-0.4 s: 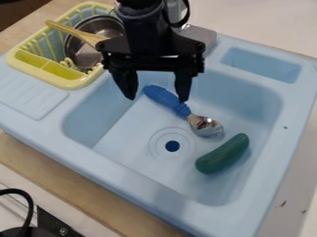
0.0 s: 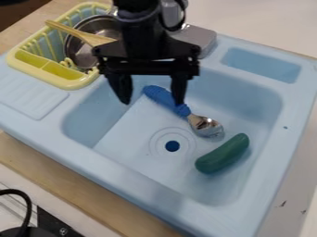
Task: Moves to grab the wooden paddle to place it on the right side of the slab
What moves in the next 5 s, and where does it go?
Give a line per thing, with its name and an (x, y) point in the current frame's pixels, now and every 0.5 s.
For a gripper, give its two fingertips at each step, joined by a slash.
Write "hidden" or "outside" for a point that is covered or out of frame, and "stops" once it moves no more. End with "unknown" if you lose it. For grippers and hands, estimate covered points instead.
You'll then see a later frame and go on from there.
wooden slotted paddle: (92, 40) (92, 40) (92, 40) (92, 40) (92, 40) (91, 43) (87, 48) (92, 35) (117, 44) (163, 77) (230, 91)
black robot gripper: (126, 104)/(178, 105) (101, 78)/(150, 71) (77, 51)/(121, 37) (66, 43)/(105, 24) (64, 51)/(97, 32) (61, 59)/(90, 41) (73, 55)/(82, 47) (77, 40)/(86, 33) (103, 46)/(113, 38) (145, 71)/(159, 65) (209, 86)/(223, 79)

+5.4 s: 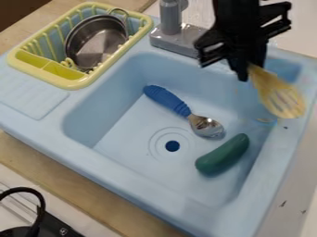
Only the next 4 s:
wooden slotted paddle: (268, 85) (274, 76) (271, 69) (267, 70) (263, 74) (261, 76) stops
black robot gripper: (243, 81)/(258, 73) (251, 73)/(265, 65) (249, 67)/(262, 59) (246, 68)/(260, 60) (237, 68)/(264, 57) (225, 66)/(263, 53) (207, 66)/(251, 54) (184, 72)/(235, 55) (143, 85)/(191, 66)

